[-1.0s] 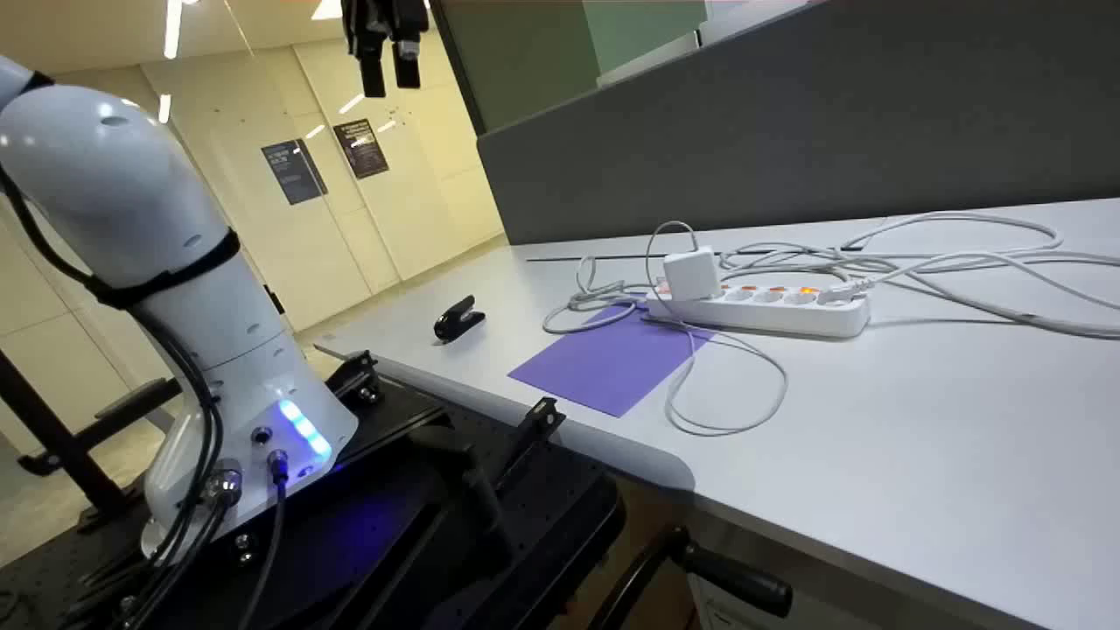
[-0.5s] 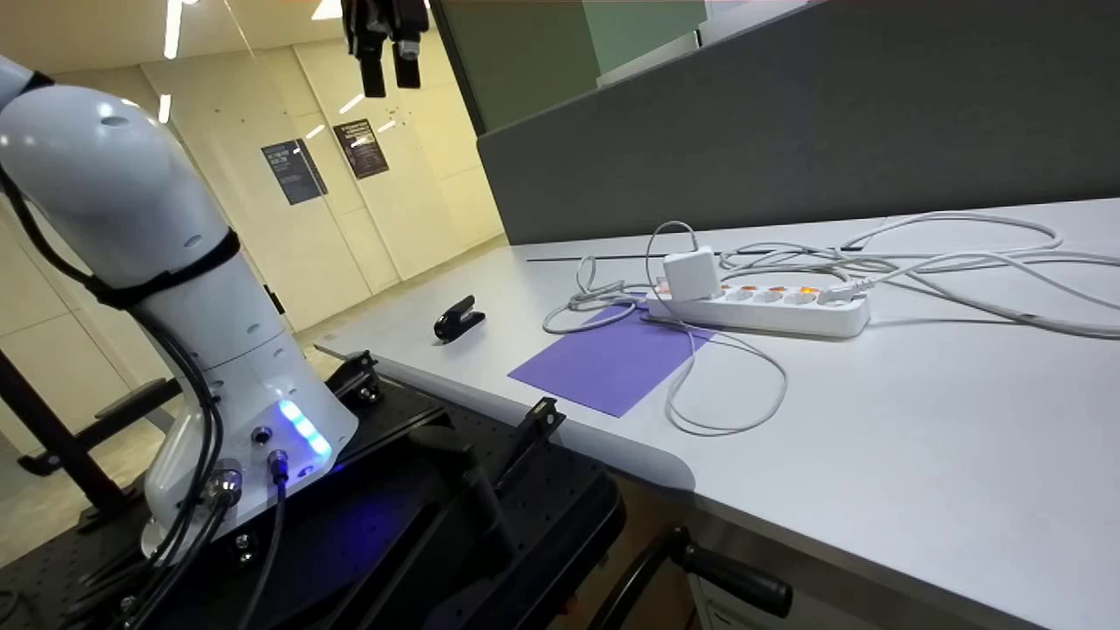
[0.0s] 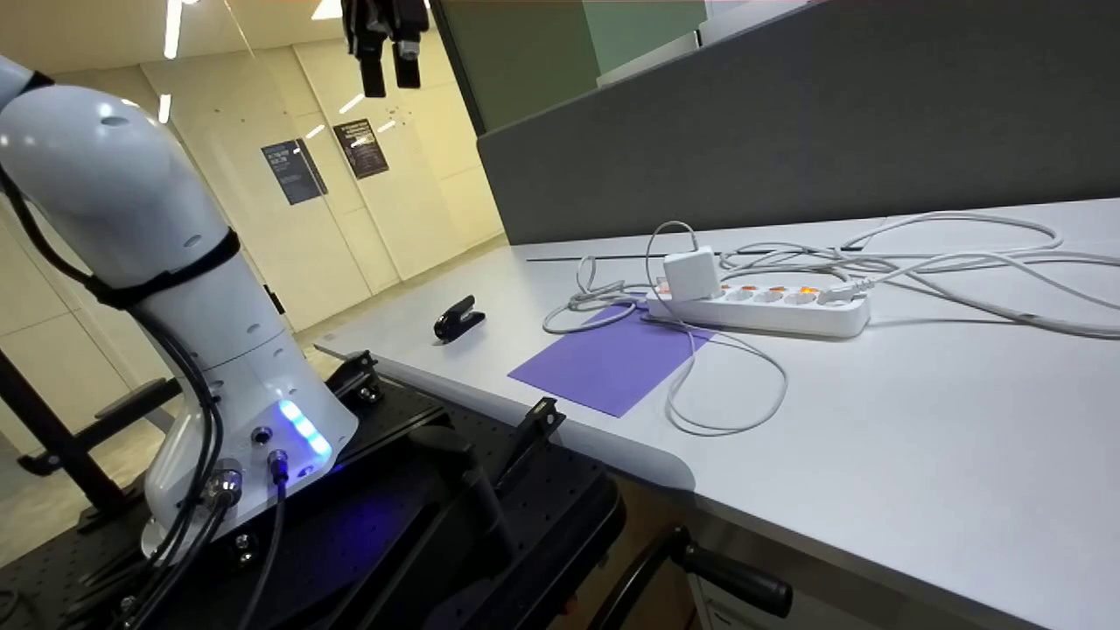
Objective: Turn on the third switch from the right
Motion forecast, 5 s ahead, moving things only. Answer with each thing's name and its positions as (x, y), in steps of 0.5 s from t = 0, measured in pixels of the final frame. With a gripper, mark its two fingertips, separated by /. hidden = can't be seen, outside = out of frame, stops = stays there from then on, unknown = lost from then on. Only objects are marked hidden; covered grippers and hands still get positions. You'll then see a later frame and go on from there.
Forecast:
gripper: (411, 87)/(379, 96) (509, 38)/(471, 57) (587, 80)/(544, 93) (598, 99)/(555, 110) (656, 82)/(610, 97) (711, 110)/(664, 125) (713, 165)/(692, 169) (712, 184)/(712, 184) (723, 193)/(723, 193) (764, 228)/(764, 229) (772, 260)/(771, 260)

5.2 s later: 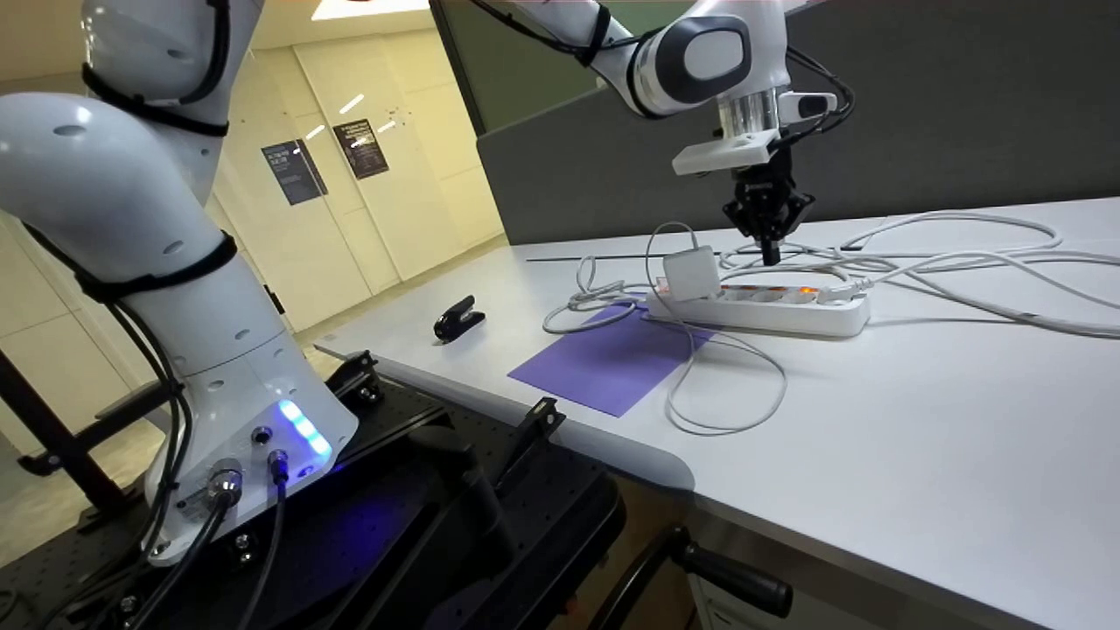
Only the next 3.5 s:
gripper: (774, 262)/(773, 262) (775, 279)/(774, 279) (780, 283)/(779, 283) (771, 283)/(770, 283) (777, 282)/(777, 282) stops

